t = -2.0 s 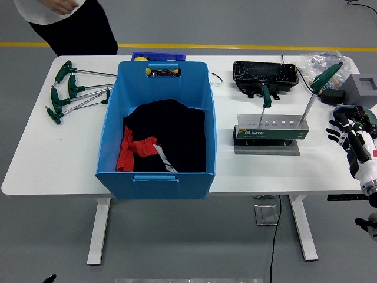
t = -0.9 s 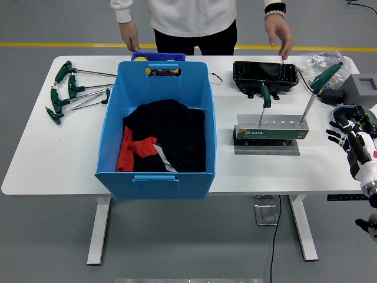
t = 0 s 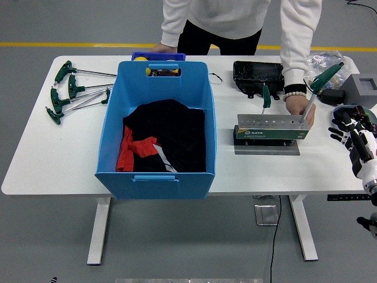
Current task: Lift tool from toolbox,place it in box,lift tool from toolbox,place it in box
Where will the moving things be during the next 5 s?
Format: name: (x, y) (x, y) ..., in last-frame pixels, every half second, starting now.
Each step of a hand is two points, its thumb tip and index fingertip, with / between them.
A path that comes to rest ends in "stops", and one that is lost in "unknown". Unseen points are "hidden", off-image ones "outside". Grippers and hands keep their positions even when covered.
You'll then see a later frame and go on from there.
right robot hand: (345, 113)/(332, 121) (356, 108)/(365, 104) (349, 94)/(376, 62) (323, 87)/(341, 34) (303, 88)/(312, 48) (301, 93)/(310, 65) (304, 97)/(320, 74) (303, 96)/(324, 75) (304, 96)/(326, 73) (303, 92)/(327, 72) (304, 89)/(328, 70)
left robot hand: (55, 278)/(50, 282) (55, 278)/(50, 282) (56, 278)/(51, 282) (55, 279)/(50, 282) (54, 277)/(49, 282) (54, 276)/(48, 282) (54, 275)/(48, 282) (55, 272)/(47, 282) stops

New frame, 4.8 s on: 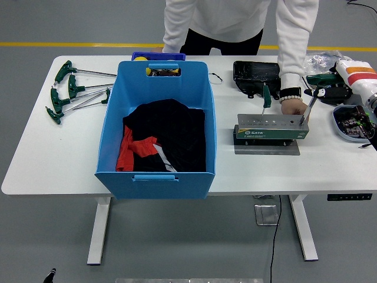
large green T-handle hex key: (320, 95) (319, 91) (319, 84) (319, 65) (308, 33) (248, 32) (201, 80) (195, 114) (209, 120) (209, 119) (200, 115)
right robot hand: (305, 91)/(329, 72) (302, 86)/(328, 67) (305, 78)/(330, 58) (309, 54)/(333, 35) (304, 21)/(326, 10) (247, 30)/(261, 7) (199, 83)/(202, 53) (188, 115)/(182, 83) (186, 119)/(174, 81) (189, 117)/(176, 77) (199, 113)/(188, 74)
left robot hand: (54, 269)/(45, 282) (54, 271)/(45, 282) (52, 274)/(46, 282) (51, 277)/(46, 282) (50, 279)/(47, 282) (50, 279)/(47, 282) (50, 278)/(46, 282) stops
human hand on the left: (158, 55)/(147, 54) (158, 55)/(147, 54) (158, 55)/(147, 54) (158, 55)/(147, 54) (158, 55)/(147, 54) (158, 55)/(147, 54) (158, 55)/(147, 54) (158, 55)/(147, 54) (161, 49)/(152, 52) (188, 65)/(177, 73) (218, 91)/(207, 102)
human hand on the right: (292, 120)/(304, 126) (289, 120)/(302, 126) (287, 120)/(301, 126) (284, 118)/(301, 126) (287, 115)/(303, 120) (261, 114)/(275, 119) (241, 116)/(254, 121) stops

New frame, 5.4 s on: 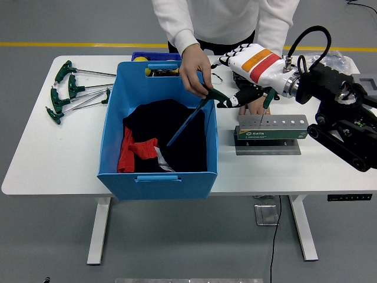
large green T-handle hex key: (199, 110) (166, 116) (153, 132) stops
small green T-handle hex key: (267, 106) (267, 106) (267, 106) (268, 106) (269, 106) (269, 106) (269, 106) (267, 106) (263, 104) (267, 95) (272, 76)
right robot hand: (217, 106)/(211, 67) (246, 96)/(252, 64) (265, 88)/(280, 70) (276, 83)/(274, 87) (294, 88)/(283, 103) (290, 90)/(278, 106) (282, 88)/(269, 106) (276, 84)/(263, 101) (272, 79)/(255, 97) (288, 65)/(257, 87) (301, 46)/(267, 70)
human hand on the left: (210, 88)/(207, 95) (168, 74)/(163, 82) (169, 60)/(162, 72) (168, 41)/(164, 49) (155, 53)/(145, 54) (153, 54)/(142, 54) (153, 54)/(142, 54) (153, 54)/(142, 54) (160, 44)/(146, 45) (169, 5)/(164, 9) (167, 1)/(163, 3)
human hand on the right: (242, 117)/(254, 121) (242, 117)/(254, 121) (243, 118)/(255, 122) (243, 119)/(255, 123) (243, 119)/(255, 123) (243, 119)/(255, 123) (243, 119)/(255, 123) (243, 119)/(255, 123) (243, 113)/(255, 119) (248, 101)/(258, 110) (236, 75)/(243, 86)

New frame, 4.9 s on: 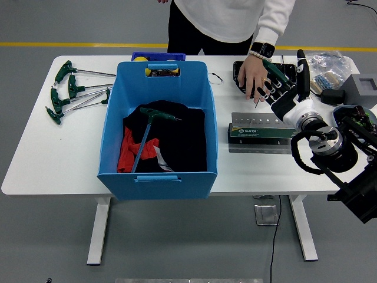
small green T-handle hex key: (272, 79) (253, 63) (193, 91) (145, 153) (137, 169) (135, 173) stops
right robot hand: (300, 50)/(267, 74) (279, 29)/(250, 54) (208, 46)/(198, 68) (168, 92)/(174, 100) (204, 86)/(211, 77) (265, 73)/(267, 61) (321, 92)/(322, 74) (351, 113)/(353, 98) (353, 107)/(352, 93) (359, 98)/(359, 87) (365, 95)/(361, 84)
human hand on the left: (167, 1)/(163, 3) outside (62, 1)/(56, 2) outside outside outside outside outside outside outside outside
human hand on the right: (240, 87)/(248, 99) (209, 35)/(215, 41) (109, 19)/(115, 24) (2, 33)/(5, 38) outside outside outside outside outside outside outside

